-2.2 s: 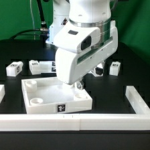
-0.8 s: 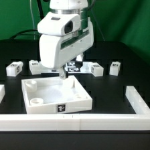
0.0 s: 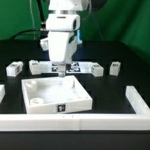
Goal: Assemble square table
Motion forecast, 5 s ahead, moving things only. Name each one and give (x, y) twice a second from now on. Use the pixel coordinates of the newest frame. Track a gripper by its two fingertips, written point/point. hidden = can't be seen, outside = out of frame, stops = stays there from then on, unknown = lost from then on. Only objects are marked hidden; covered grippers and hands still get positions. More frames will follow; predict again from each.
white square tabletop: (56, 94) (56, 94) (56, 94) (56, 94) (56, 94) (52, 94) (47, 94) (47, 94) (92, 99) (103, 101) (106, 102)
gripper: (62, 76)/(66, 70) (64, 76)/(66, 70) (71, 78)/(68, 72) (64, 80)/(61, 73) (52, 85)/(52, 78) (53, 83)/(53, 81) (53, 82)/(53, 82) (55, 83)/(55, 82) (93, 88)/(93, 88) (103, 90)/(103, 89) (104, 91)/(102, 88)

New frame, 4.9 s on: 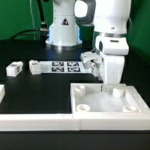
gripper: (104, 91)/(102, 88) (106, 94)/(101, 86) (106, 93)/(101, 85) (113, 68)/(116, 63) (113, 64)/(124, 61) (110, 60)/(130, 61) (111, 60)/(132, 62) (107, 61)/(127, 63) (106, 59)/(126, 61) (104, 61)/(123, 64) (107, 60)/(126, 63)

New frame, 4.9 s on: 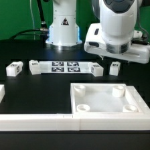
white table leg: (115, 68) (115, 68) (115, 68) (115, 68) (115, 68) (115, 68) (115, 67) (114, 62) (114, 58) (119, 52) (125, 50)
gripper: (107, 60)/(126, 63) (110, 65)/(128, 68) (109, 65)/(126, 69) (109, 66)/(126, 70) (108, 67)/(125, 71) (112, 68)/(120, 70) (112, 68)/(119, 69) (108, 58)/(117, 58) (110, 59)/(119, 60) (113, 47)/(124, 47) (117, 45)/(129, 44)

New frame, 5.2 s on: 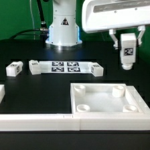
white table leg: (128, 51) (127, 57) (127, 62) (129, 72) (132, 84) (131, 89) (133, 91) (130, 95) stops
gripper: (123, 48)/(135, 47) (126, 55)/(138, 54) (121, 58)/(133, 57) (118, 65)/(131, 64) (127, 79)/(139, 79) (125, 85)/(137, 85) (128, 86)/(140, 86) (125, 92)/(136, 91) (120, 92)/(141, 91) (117, 92)/(144, 91) (116, 90)/(144, 89)

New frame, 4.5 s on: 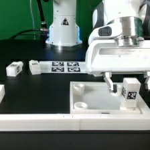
white square tabletop: (104, 100) (104, 100) (104, 100) (105, 101) (106, 101) stops
white table leg: (130, 96) (130, 96) (130, 96) (130, 95) (130, 95) (131, 96) (133, 97) (133, 97) (133, 97) (132, 97) (134, 97)
gripper: (117, 92)/(144, 91) (116, 90)/(144, 89) (113, 91)/(141, 90) (123, 89)/(136, 89) (122, 88)/(135, 91) (127, 88)/(134, 92) (126, 86)/(138, 94) (122, 87)/outside (118, 89)/(148, 91) (126, 89)/(140, 91) (128, 88)/(136, 92)

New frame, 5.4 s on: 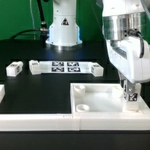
gripper: (126, 88)/(130, 92) (127, 87)/outside (120, 88)/(149, 91) (119, 92)/(141, 93) (124, 92)/(137, 94) (128, 90)/(132, 94) (127, 88)/(134, 95) (126, 86)/(149, 94) (122, 91)/outside (129, 92)/(143, 95) (131, 91)/(140, 96)

